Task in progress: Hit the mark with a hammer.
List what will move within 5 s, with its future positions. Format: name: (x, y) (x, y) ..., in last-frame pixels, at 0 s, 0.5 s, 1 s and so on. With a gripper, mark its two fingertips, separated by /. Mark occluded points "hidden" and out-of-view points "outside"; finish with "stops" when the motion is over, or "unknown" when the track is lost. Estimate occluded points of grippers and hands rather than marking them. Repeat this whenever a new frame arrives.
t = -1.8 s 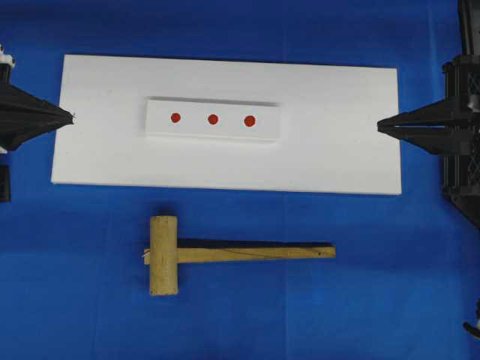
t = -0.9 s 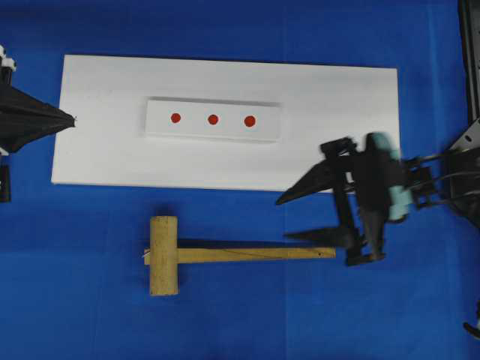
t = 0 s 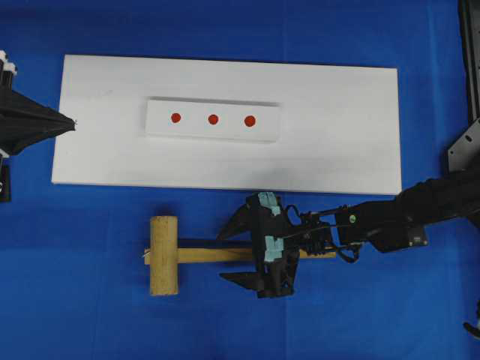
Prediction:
wooden mallet: (239, 255) (240, 252) (242, 250) (243, 243) (242, 201) (238, 143) (236, 133) (235, 125) (233, 117) stops
left gripper: (75, 122)/(75, 129) (73, 122)/(73, 129) (72, 122)/(72, 129) (70, 122)/(70, 129) (69, 122)/(69, 129) (69, 123)/(69, 129) (69, 119)/(69, 126) (71, 110)/(71, 117) (72, 101)/(72, 108) (76, 91)/(74, 115) (89, 83)/(87, 121)
right gripper: (217, 238)/(219, 275) (218, 239)/(221, 268) (220, 239)/(222, 260) (222, 234)/(225, 252) (221, 193)/(223, 211) (217, 135)/(216, 152) (214, 124)/(215, 142) (210, 114)/(213, 134) (206, 105)/(211, 125) stops

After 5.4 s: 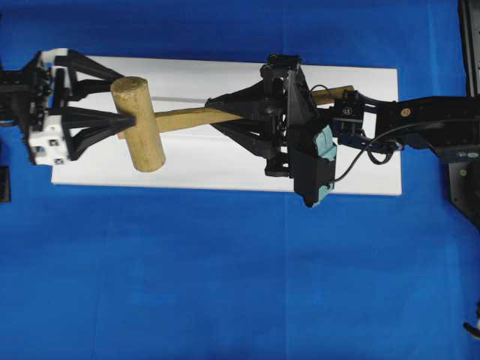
wooden mallet: (233, 115) (233, 115) (233, 117) (232, 127) (225, 133) (225, 133) (224, 133) (224, 133) (224, 133) (231, 133) (253, 136)
left gripper: (129, 81)/(136, 120) (144, 84)/(151, 120) (143, 90)/(152, 121) (143, 92)/(151, 124) (144, 96)/(151, 136) (145, 98)/(151, 138) (146, 99)/(152, 140) (147, 101)/(153, 142) (147, 103)/(151, 145) (132, 103)/(131, 151) (79, 99)/(76, 149)
right gripper: (205, 103)/(210, 124) (206, 104)/(210, 124) (207, 102)/(212, 127) (211, 95)/(216, 138) (218, 98)/(220, 143) (216, 107)/(217, 143) (213, 116)/(213, 142) (210, 125)/(209, 142) (212, 125)/(210, 140) (224, 127)/(223, 138) (244, 130)/(241, 143)

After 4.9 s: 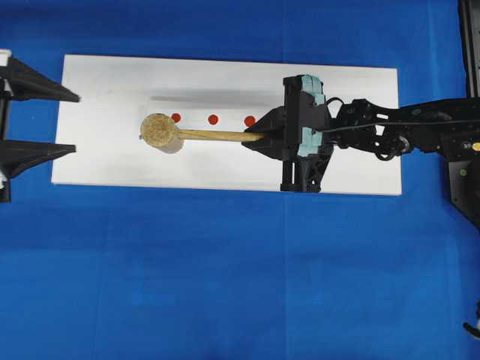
wooden mallet: (253, 137) (252, 123) (249, 108) (246, 111) (255, 112) (290, 107) (308, 109) (326, 110) (335, 115) (330, 127) (333, 119)
right gripper: (244, 130)/(241, 143) (245, 118)/(242, 131) (245, 103)/(242, 116) (243, 106)/(240, 119) (251, 108)/(247, 121) (284, 104)/(278, 116) (303, 104)/(296, 118) (321, 105)/(313, 119) (332, 111)/(323, 125) (328, 124)/(320, 138) (329, 115)/(320, 129)

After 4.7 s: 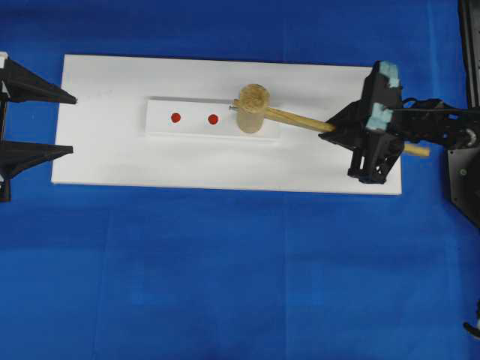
wooden mallet: (330, 125) (335, 115) (296, 128) (250, 135) (230, 137) (230, 137) (230, 137) (230, 137) (230, 137) (222, 141) (223, 135)
left gripper: (77, 101)/(73, 149) (77, 101)/(73, 149) (79, 102)/(75, 150) (79, 102)/(76, 150) (89, 103)/(86, 152) (110, 104)/(109, 151) (137, 103)/(136, 148) (163, 102)/(163, 145) (162, 109)/(162, 141) (158, 111)/(160, 141) (153, 111)/(161, 127)
right gripper: (325, 122)/(318, 135) (331, 111)/(322, 125) (291, 123)/(285, 138) (245, 132)/(240, 146) (225, 134)/(221, 148) (225, 134)/(221, 148) (225, 134)/(221, 148) (225, 134)/(221, 148) (224, 133)/(220, 147) (222, 122)/(218, 158) (219, 121)/(218, 164)

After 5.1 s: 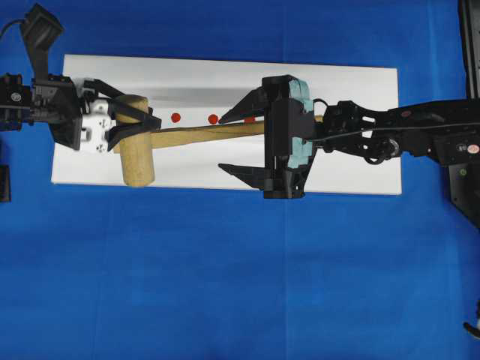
wooden mallet: (223, 133) (224, 147) (226, 155) (227, 155) (229, 154) (260, 149) (274, 148) (264, 200) (246, 231) (238, 245) (235, 251)
left gripper: (152, 111)/(161, 123) (153, 126)/(162, 134) (154, 135)/(162, 141) (155, 135)/(163, 141) (155, 135)/(164, 140) (123, 133)/(127, 138) (97, 124)/(101, 136) (108, 118)/(112, 152) (112, 113)/(115, 155) stops
right gripper: (218, 121)/(218, 165) (216, 123)/(218, 166) (215, 132)/(218, 164) (215, 144)/(219, 160) (217, 144)/(220, 160) (248, 139)/(250, 156) (264, 140)/(265, 156) (256, 190)/(257, 208) (241, 221)/(241, 238) (230, 236)/(230, 252) (227, 242)/(229, 258)

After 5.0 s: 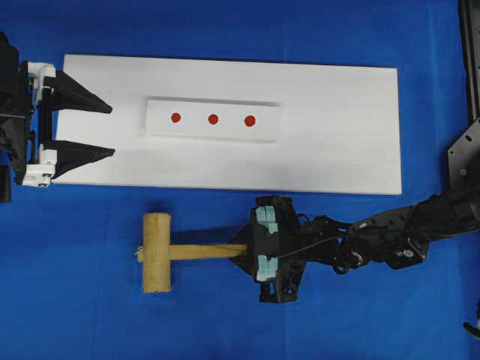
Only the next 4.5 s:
left gripper: (113, 110)/(115, 151) (112, 107)/(115, 150) (112, 107)/(115, 149) (112, 107)/(115, 149) (112, 107)/(115, 149) (112, 107)/(115, 149) (104, 106)/(104, 150) (67, 104)/(65, 152) (55, 113)/(52, 159) (55, 121)/(51, 165)
right gripper: (227, 242)/(229, 258) (229, 243)/(231, 258) (230, 243)/(232, 259) (231, 235)/(235, 271) (239, 208)/(244, 252) (259, 131)/(257, 176) (310, 102)/(309, 149) (364, 110)/(363, 156) (381, 116)/(380, 159) (385, 118)/(383, 160)

